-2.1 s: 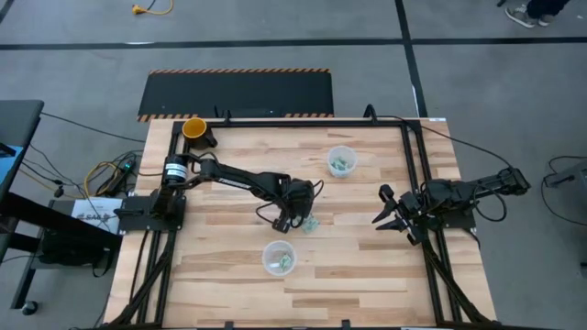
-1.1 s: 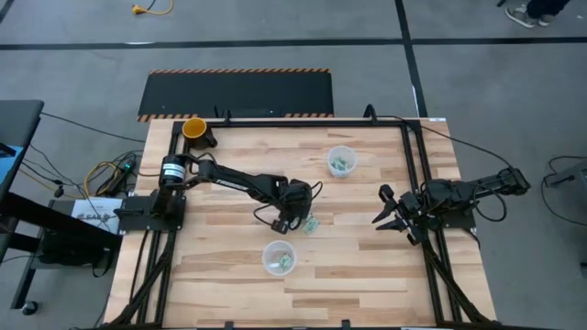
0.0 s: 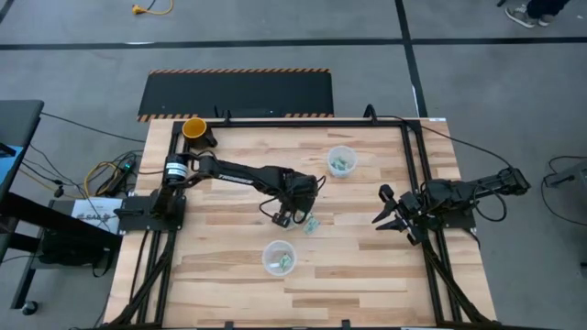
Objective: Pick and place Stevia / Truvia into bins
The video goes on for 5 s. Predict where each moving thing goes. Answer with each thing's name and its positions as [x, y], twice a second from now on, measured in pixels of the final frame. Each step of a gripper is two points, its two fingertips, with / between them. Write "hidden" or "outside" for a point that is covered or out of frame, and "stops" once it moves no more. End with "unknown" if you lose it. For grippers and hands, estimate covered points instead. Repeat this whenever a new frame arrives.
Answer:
robot's left gripper: [299, 207]/[299, 207] [287, 210]/[287, 210] [279, 235]/[279, 236] [280, 255]/[279, 257] [285, 246]/[282, 253] [303, 214]/[300, 221] [309, 203]/[306, 209] [310, 207]/[306, 213] [304, 212]/[301, 217] [303, 214]/[302, 215] [317, 205]/[317, 205]

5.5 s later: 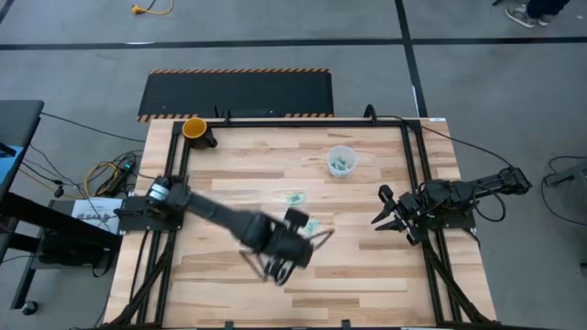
robot's left gripper: [300, 245]/[300, 245] [280, 250]/[280, 250] [277, 250]/[276, 252] [282, 248]/[281, 254] [304, 221]/[303, 226] [312, 214]/[310, 219] [311, 217]/[307, 226] [314, 220]/[307, 228] stops

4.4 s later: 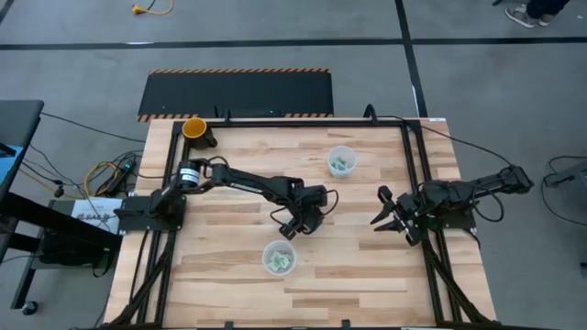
robot's left gripper: [315, 223]/[309, 230] [315, 222]/[310, 228] [312, 221]/[311, 222] [311, 221]/[311, 221] [313, 221]/[310, 224] [312, 221]/[310, 223] [311, 219]/[311, 219] [307, 206]/[307, 206] [283, 216]/[283, 216] [279, 251]/[279, 251] [279, 253]/[279, 254]

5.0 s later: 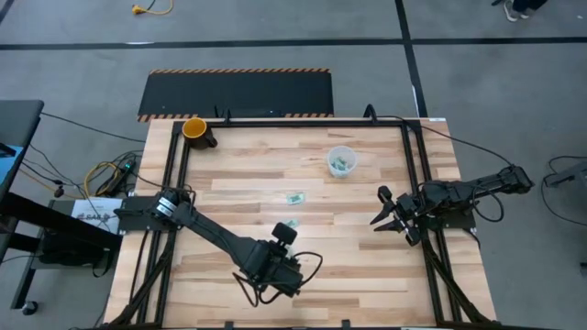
robot's left gripper: [279, 253]/[279, 254] [292, 248]/[290, 254] [311, 182]/[311, 188] [308, 169]/[309, 174] [298, 180]/[298, 191] [294, 192]/[294, 204] [298, 193]/[297, 205] [294, 196]/[294, 208] [301, 198]/[301, 200] [308, 187]/[308, 187] [291, 208]/[291, 208]

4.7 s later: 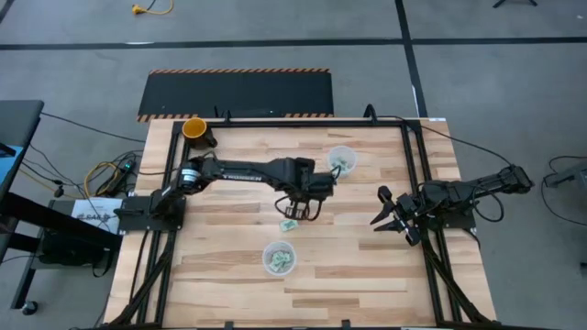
robot's left gripper: [305, 191]/[305, 191] [286, 226]/[286, 226] [281, 260]/[281, 261] [276, 260]/[276, 262] [281, 247]/[280, 255] [287, 213]/[286, 220] [304, 174]/[304, 182] [299, 213]/[294, 218] [291, 217]/[286, 221] [290, 216]/[284, 221] [296, 219]/[290, 223]

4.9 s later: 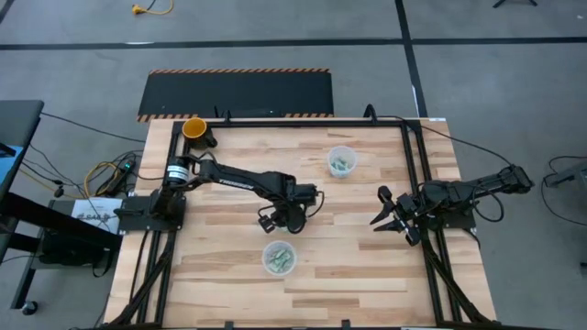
green sweetener packet: hidden hidden hidden hidden hidden hidden [296, 189] [283, 229] [277, 241] [281, 256] [282, 259]
robot's left gripper: [295, 220]/[289, 224] [293, 219]/[287, 223] [288, 223]/[282, 227] [287, 224]/[285, 226] [287, 219]/[287, 219] [294, 187]/[294, 187] [296, 185]/[296, 185] [284, 227]/[284, 227] [275, 246]/[275, 246] [275, 263]/[275, 263] [275, 267]/[275, 268]

